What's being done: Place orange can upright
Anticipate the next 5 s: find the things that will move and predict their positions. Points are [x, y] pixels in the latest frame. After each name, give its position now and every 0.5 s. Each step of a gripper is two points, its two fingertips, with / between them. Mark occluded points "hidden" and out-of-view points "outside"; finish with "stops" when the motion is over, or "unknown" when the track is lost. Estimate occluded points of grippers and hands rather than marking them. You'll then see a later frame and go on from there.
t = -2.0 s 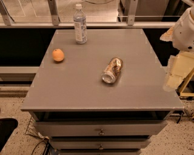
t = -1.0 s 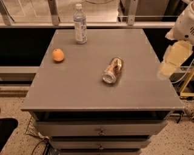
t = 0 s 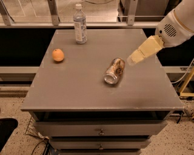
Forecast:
robot gripper: [130, 62]/[162, 43] [125, 63]/[162, 47] [120, 63]/[161, 50] [114, 63]/[159, 53] [106, 59]/[156, 54] [104, 57]/[154, 55] [100, 58]/[149, 57] [100, 59]/[148, 62] [99, 62]/[147, 70] [96, 64]/[143, 74] [93, 64]/[138, 75]

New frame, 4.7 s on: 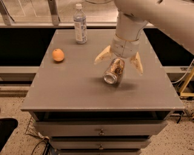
orange can: [114, 71] [114, 71] [113, 71] [112, 71] [111, 69] [111, 67] [111, 65] [121, 52] [134, 39] [142, 27] [138, 13]
robot gripper: [95, 64]/[142, 75] [91, 64]/[136, 75] [90, 64]/[133, 76] [99, 69]/[123, 76] [102, 69]/[119, 74] [101, 67]/[119, 72] [101, 64]/[118, 69] [110, 51]/[129, 56] [124, 39]/[141, 45] [132, 24]/[147, 33] [129, 8]/[142, 20]

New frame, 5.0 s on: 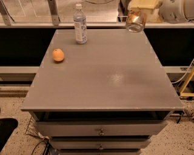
orange can: [138, 13] [131, 19] [125, 26] [125, 35] [126, 45] [123, 52] [121, 60] [120, 64] [121, 65] stops
robot gripper: [129, 8]/[142, 20] [122, 18]/[133, 22] [115, 27]/[124, 24] [117, 38]/[125, 31] [118, 48]/[127, 38] [116, 56]/[124, 46] [114, 64]/[121, 54] [114, 68]/[121, 58] [115, 70]/[122, 60] stops

